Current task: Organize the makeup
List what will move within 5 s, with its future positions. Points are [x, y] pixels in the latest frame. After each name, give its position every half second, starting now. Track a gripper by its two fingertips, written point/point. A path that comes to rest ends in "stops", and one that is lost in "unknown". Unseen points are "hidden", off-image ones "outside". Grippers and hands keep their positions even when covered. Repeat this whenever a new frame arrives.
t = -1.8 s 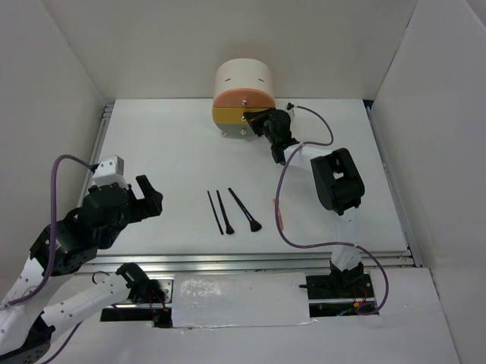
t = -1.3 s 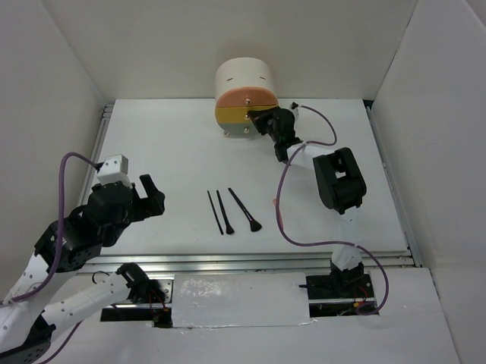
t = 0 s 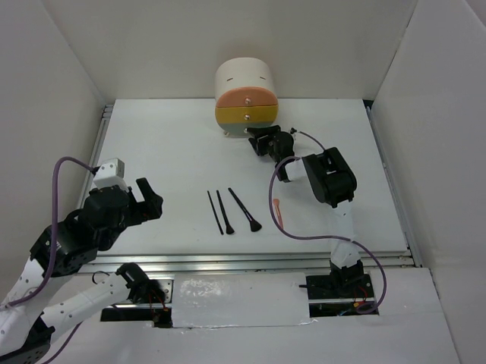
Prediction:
gray-green drawer: [246, 127] [246, 127] [246, 127] [246, 129] [247, 134] [248, 137] stops
robot's left gripper: [132, 203]/[162, 197] [133, 201]/[163, 195] [136, 199]/[167, 195] [135, 199]/[165, 195] [133, 201]/[163, 196] [133, 203]/[163, 198] [135, 205]/[164, 199] [141, 207]/[172, 202] [158, 207]/[188, 203] [166, 209]/[195, 206] [170, 211]/[198, 209]
robot's right gripper: [250, 128]/[252, 138] [247, 126]/[248, 133] [247, 128]/[248, 132] [248, 133]/[248, 137] [247, 139]/[247, 144] [250, 147]/[250, 151] [250, 149]/[251, 154] [246, 145]/[249, 156] [229, 150]/[241, 158] [234, 194]/[251, 191] [241, 210]/[253, 206]

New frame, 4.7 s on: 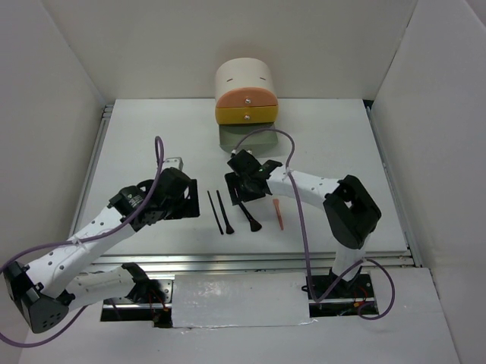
large black makeup brush: [245, 210] [244, 209] [241, 195] [256, 135] stops
small pink makeup brush: [279, 214] [279, 214] [279, 214] [279, 214] [279, 214] [279, 214] [279, 214] [279, 214] [278, 213] [254, 139] [259, 132]
robot's right gripper: [235, 201]/[252, 197] [242, 211]/[248, 208] [233, 197]/[236, 196] [256, 128]/[258, 132] [254, 122]/[255, 126] [252, 114]/[263, 133] [281, 161]/[294, 168] [271, 205]/[285, 209] [279, 214]/[279, 214] [255, 150]/[255, 150] [264, 119]/[264, 119]

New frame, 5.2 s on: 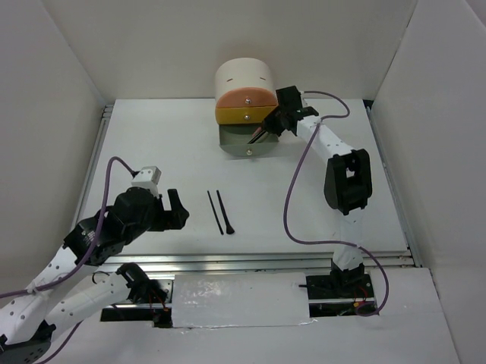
large black makeup brush: [259, 136] [259, 136] [259, 136] [252, 136] [248, 136] stops
small pink makeup brush: [261, 130] [262, 137] [263, 139] [258, 138] [255, 137] [254, 136] [254, 136] [254, 136] [254, 136] hidden [254, 136]
medium black makeup brush: [225, 213] [225, 213] [225, 213] [225, 213] [225, 213] [226, 212] [226, 212] [227, 212] [232, 194] [244, 152] [251, 130]
robot's left gripper: [162, 212]/[189, 212] [163, 213]/[190, 213] [163, 213]/[191, 213] [164, 213]/[191, 213] [164, 214]/[191, 213] [156, 217]/[184, 212] [151, 222]/[179, 213] [156, 223]/[184, 215] [160, 220]/[188, 213] [166, 216]/[194, 212] [168, 215]/[196, 210]
robot's right gripper: [263, 126]/[263, 126] [264, 135]/[264, 135] [265, 138]/[265, 138] [254, 135]/[254, 135] [251, 124]/[260, 134] [231, 140]/[244, 144] [221, 211]/[232, 207] [224, 215]/[231, 213] [230, 213]/[230, 213] [254, 144]/[255, 145] [250, 126]/[251, 128]

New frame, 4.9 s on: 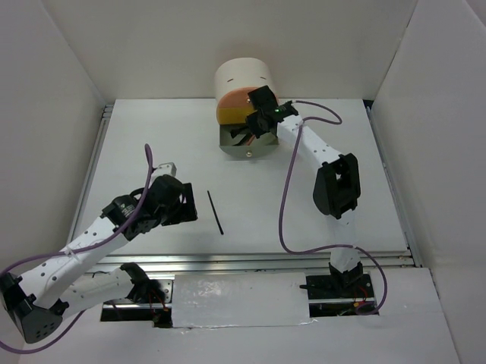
thin black makeup brush: [215, 212] [215, 212] [215, 212] [215, 212] [215, 212] [217, 211] [224, 191] [251, 154] [262, 139] [256, 135] [256, 135]
robot's left gripper: [168, 215]/[196, 211] [176, 212]/[204, 208] [192, 210]/[218, 206] [202, 221]/[225, 215] [214, 225]/[223, 222] [219, 225]/[221, 224] [218, 208]/[221, 207] [260, 161]/[262, 161] [248, 138]/[250, 139] [239, 129]/[240, 130] [228, 127]/[230, 129]
robot's right gripper: [250, 125]/[250, 127] [247, 118]/[260, 138] [269, 129]/[286, 146] [271, 160]/[289, 175] [270, 163]/[288, 176] [269, 164]/[287, 177] [269, 163]/[287, 176] [277, 150]/[297, 164] [282, 150]/[302, 164] [281, 154]/[302, 167] [278, 156]/[300, 169]

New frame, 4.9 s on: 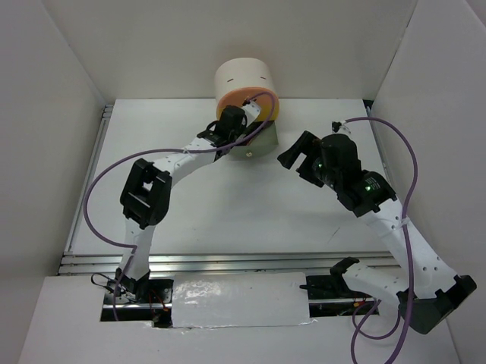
gray-green drawer: [249, 140] [249, 140] [249, 140] [249, 140] [249, 140] [248, 136] [246, 133] [244, 129] [241, 125] stops
thin black makeup brush: [256, 134] [256, 136] [255, 136] [253, 136] [253, 136] [252, 132] [249, 127] hidden hidden hidden hidden
robot's left gripper: [228, 127]/[229, 128] [234, 130]/[239, 134] [226, 126]/[242, 140] [190, 122]/[221, 123] [157, 180]/[187, 177] [155, 186]/[185, 184] [161, 185]/[191, 183] [160, 187]/[190, 186] stops
robot's right gripper: [280, 155]/[301, 168] [278, 157]/[299, 169] [276, 157]/[297, 169] [272, 170]/[272, 170] [258, 163]/[258, 163] [248, 152]/[248, 152] [244, 146]/[244, 146] [240, 139]/[240, 139] [238, 134]/[238, 134] [244, 131]/[244, 131] [248, 128]/[248, 128]

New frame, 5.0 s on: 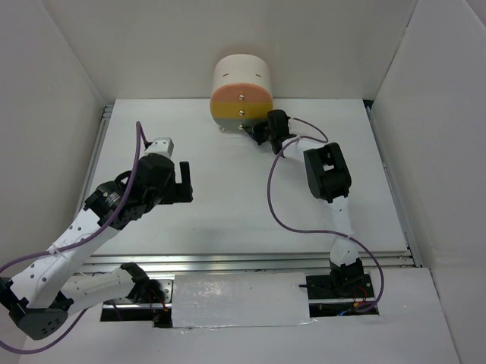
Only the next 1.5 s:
robot's left gripper: [162, 189]/[191, 188] [156, 184]/[186, 181] [133, 132]/[164, 126] [123, 172]/[153, 161]
robot's right gripper: [247, 128]/[247, 128] [272, 121]/[280, 141] [304, 115]/[328, 130] [356, 146]/[385, 158]

